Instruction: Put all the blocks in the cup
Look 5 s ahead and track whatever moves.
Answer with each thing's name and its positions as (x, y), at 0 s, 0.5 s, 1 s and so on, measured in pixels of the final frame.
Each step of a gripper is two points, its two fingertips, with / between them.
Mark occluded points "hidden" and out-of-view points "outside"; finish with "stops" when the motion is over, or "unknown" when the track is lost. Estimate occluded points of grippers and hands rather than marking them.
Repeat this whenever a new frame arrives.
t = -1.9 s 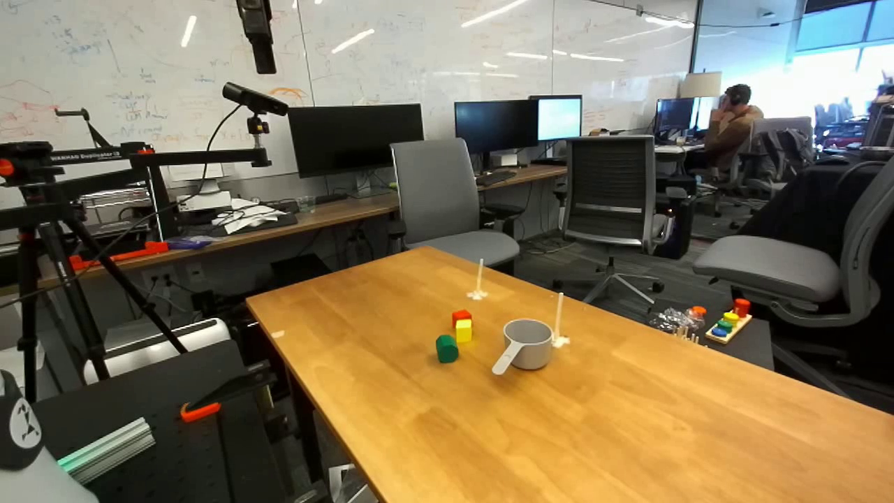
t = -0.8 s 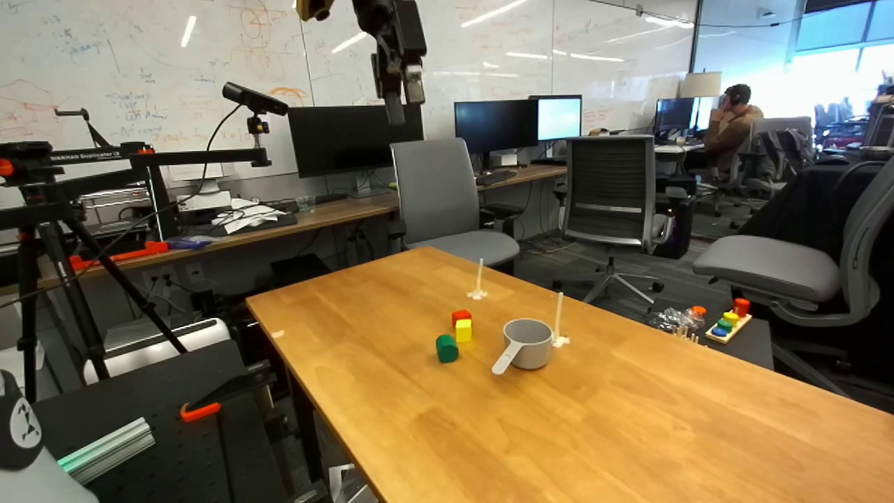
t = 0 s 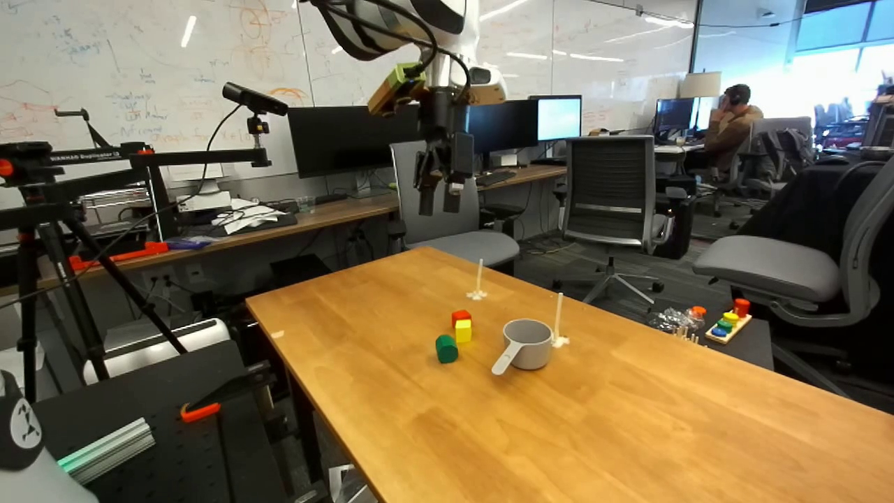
gripper: (452, 212)/(427, 216) (453, 219)/(428, 222) (475, 248)/(449, 245) (473, 269)/(447, 266) (462, 268)/(437, 267) (491, 288)/(465, 291) (473, 290)/(450, 286) (470, 295)/(448, 290) (476, 305)/(454, 301) (484, 312)/(462, 306) (473, 327)/(452, 319)

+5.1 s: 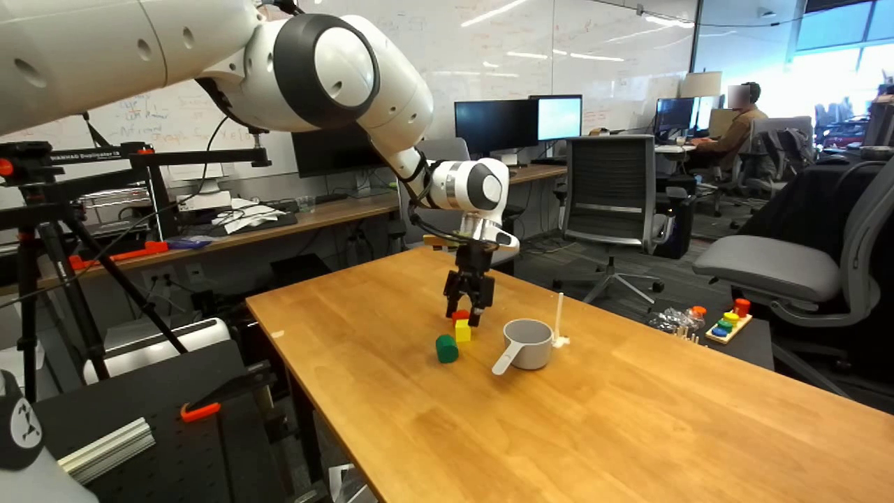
red block: (461, 320) (466, 321) (467, 321) (478, 309) (500, 306) (525, 307) (544, 309) (531, 324) (527, 340) (525, 348) (525, 348)
gripper: (473, 327)/(451, 319) (470, 324)/(458, 320) (467, 326)/(460, 323) (475, 320)/(468, 316) (511, 281)/(504, 278) (543, 289)/(536, 285) (544, 316)/(538, 312) (526, 327)/(518, 320) (516, 326)/(501, 314) (475, 305)/(458, 297) (461, 304)/(433, 296)

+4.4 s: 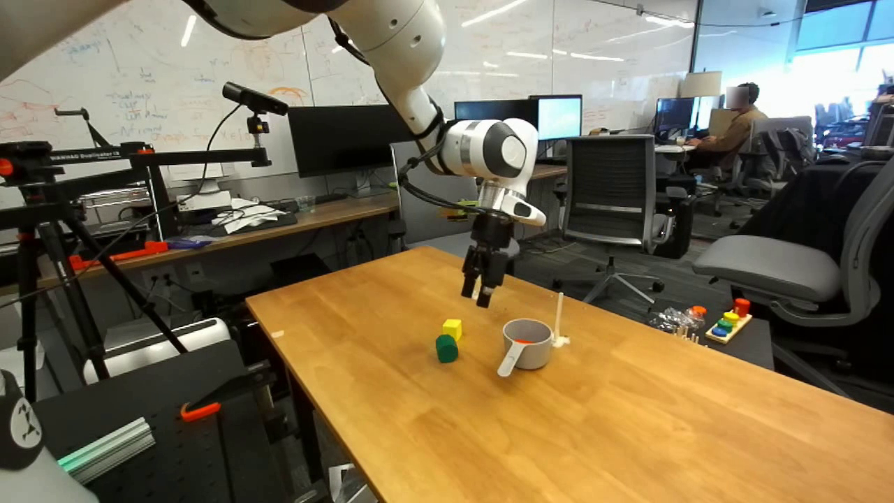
yellow cube: (451, 330) (451, 330) (451, 330) (451, 330) (451, 330) (451, 330) (451, 330) (452, 331) (457, 327) (487, 302) (515, 285)
gripper: (483, 308)/(468, 299) (459, 303)/(433, 295) (472, 310)/(433, 303) (466, 308)/(422, 303) (467, 317)/(424, 311) (466, 333)/(424, 327) (469, 336)/(428, 331) (462, 333)/(441, 330) (463, 331)/(449, 330) (487, 296)/(473, 296) (525, 285)/(510, 285)

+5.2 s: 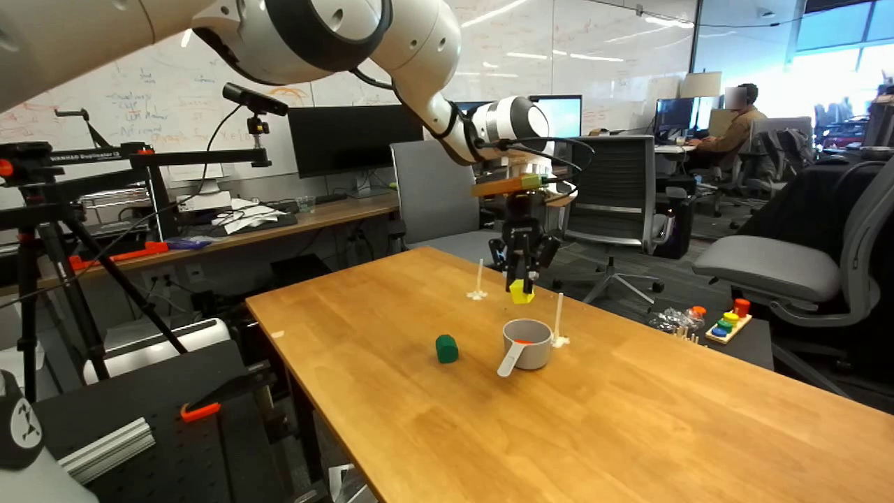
yellow cube: (521, 292) (532, 334) stops
gripper: (528, 294)/(513, 293) (526, 308)/(500, 305) (509, 307)/(470, 302) (461, 313)/(420, 307) (463, 322)/(416, 315) (488, 336)/(437, 333) (479, 349)/(430, 346) (453, 343)/(413, 335) (444, 344)/(425, 340) (450, 345)/(425, 338) (460, 345)/(416, 334)

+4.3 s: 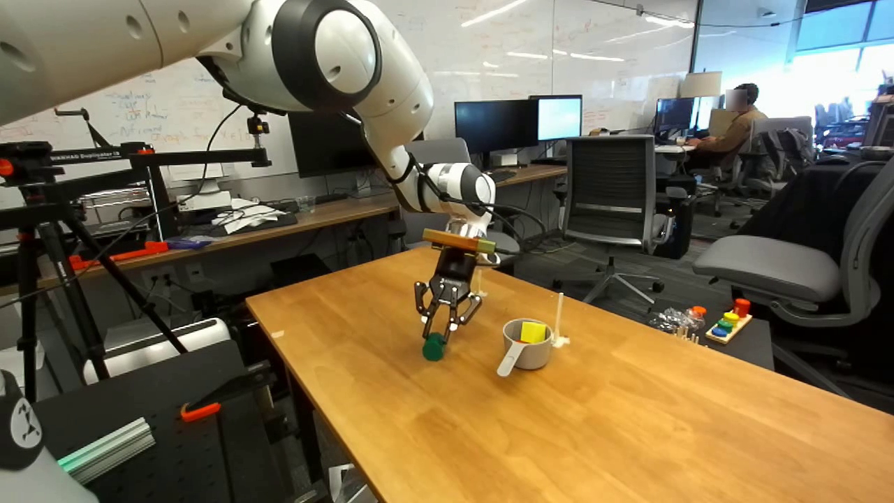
green cylinder block: (433, 347) (434, 347) (435, 347) (439, 343) (454, 326) (469, 309) (486, 296) (508, 306) (522, 333) stops
gripper: (444, 343)/(427, 339) (458, 345)/(418, 334) (458, 349)/(415, 338) (449, 354)/(423, 347) (448, 354)/(428, 348) (470, 326)/(450, 322) (496, 301)/(476, 299) (517, 309)/(496, 306) (531, 311)/(496, 306) (525, 307)/(482, 300) (459, 282)/(420, 277)

